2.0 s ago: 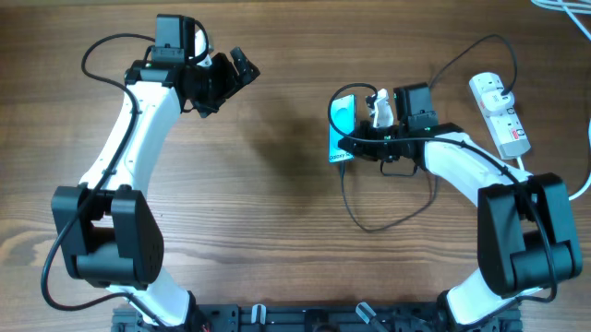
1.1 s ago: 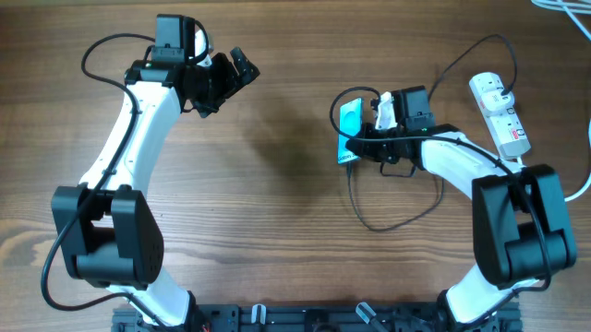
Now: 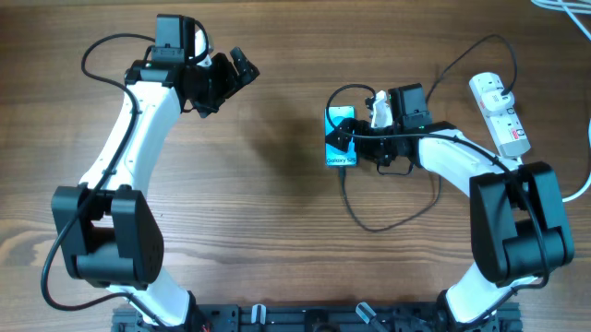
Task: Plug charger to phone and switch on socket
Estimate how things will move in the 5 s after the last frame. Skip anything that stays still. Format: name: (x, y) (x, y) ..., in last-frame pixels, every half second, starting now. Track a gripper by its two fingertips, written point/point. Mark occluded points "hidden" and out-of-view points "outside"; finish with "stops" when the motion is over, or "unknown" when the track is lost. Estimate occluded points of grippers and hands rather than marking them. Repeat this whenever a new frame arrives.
robot's right gripper: (327, 140)/(356, 151) (330, 142)/(360, 155) (352, 144)/(393, 154) (424, 129)/(470, 141) (534, 124)/(569, 158) (536, 109)/(572, 140) (513, 110)/(547, 137) (514, 109)/(548, 136) (515, 110)/(548, 137) (512, 113)/(545, 140) (508, 112)/(540, 140)

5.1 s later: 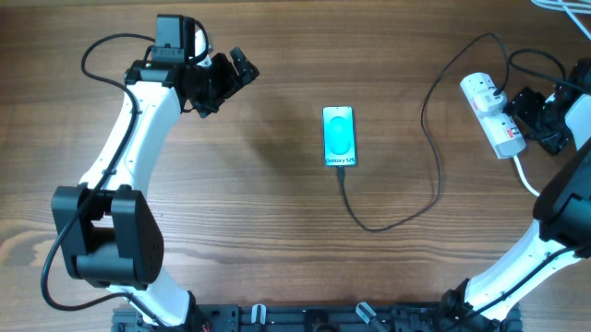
robot's right gripper: (508, 111)/(540, 139) (512, 108)/(539, 137) (503, 107)/(534, 133) (504, 107)/(536, 132) (502, 110)/(533, 134) (506, 108)/(538, 132) (503, 106)/(535, 130) (503, 109)/(534, 133) (500, 114)/(532, 136) (512, 114)/(540, 133) (513, 111)/(514, 111)

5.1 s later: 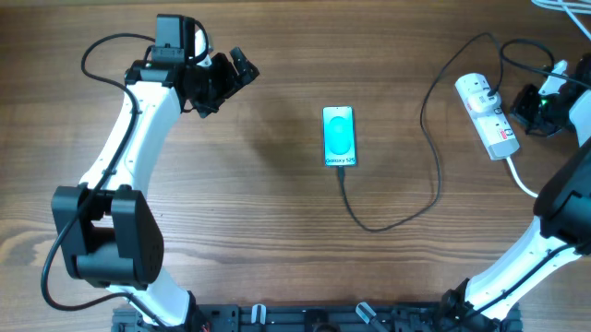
white power strip: (487, 116) (487, 116) (485, 116) (484, 116) (481, 117) (477, 120) (473, 121) stops
robot's right gripper: (510, 111)/(510, 111) (501, 107)/(509, 113) (499, 107)/(515, 117) (496, 109)/(515, 118) (495, 111)/(519, 121) (489, 111)/(516, 121) (485, 112)/(515, 123) (484, 113)/(514, 125) (493, 106)/(524, 119) (486, 118)/(515, 132) (491, 112)/(521, 129)

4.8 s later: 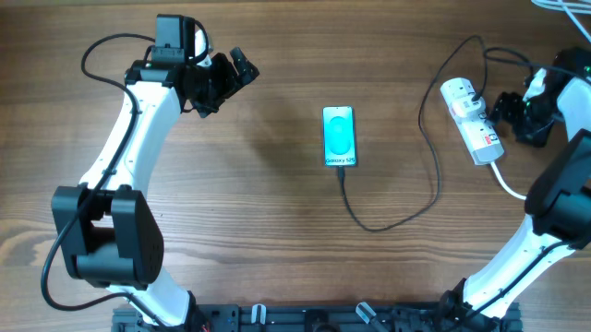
robot's right gripper: (486, 121)/(516, 137) (487, 118)/(516, 137) (486, 117)/(513, 139) (484, 116)/(511, 139) (485, 119)/(516, 141) (484, 117)/(527, 132) (463, 128)/(504, 137) (459, 133)/(500, 139) (464, 123)/(503, 134) (466, 121)/(505, 132) (472, 124)/(510, 142)

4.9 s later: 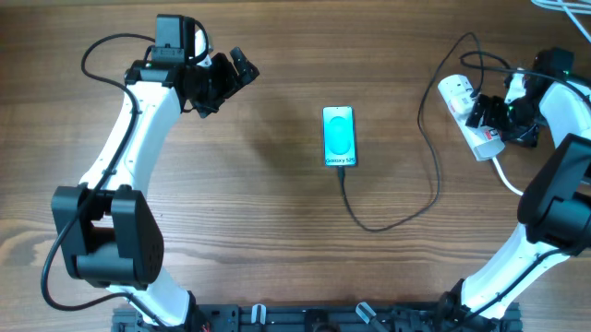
white power strip: (471, 117) (471, 116) (471, 116) (491, 116) stops
robot's right gripper: (468, 124)/(507, 139) (472, 118)/(510, 132) (466, 128)/(500, 132) (483, 125)/(517, 140) (524, 122)/(558, 149) (513, 113)/(545, 139) (507, 117)/(538, 143) (506, 111)/(541, 134) stops

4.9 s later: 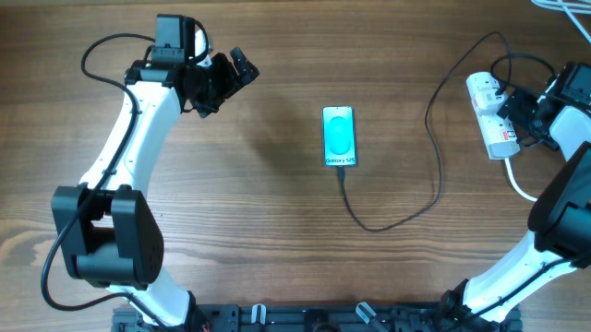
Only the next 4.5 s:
white power strip: (493, 115) (492, 115) (491, 115) (489, 116) (477, 122) (472, 128) stops
robot's right gripper: (507, 109)/(545, 131) (508, 111)/(545, 133) (506, 111)/(544, 132) (501, 109)/(539, 129) (489, 116)/(526, 136) (484, 121)/(521, 141) (482, 123)/(520, 143) (482, 121)/(518, 141) (492, 112)/(528, 134) (485, 140)/(523, 161)

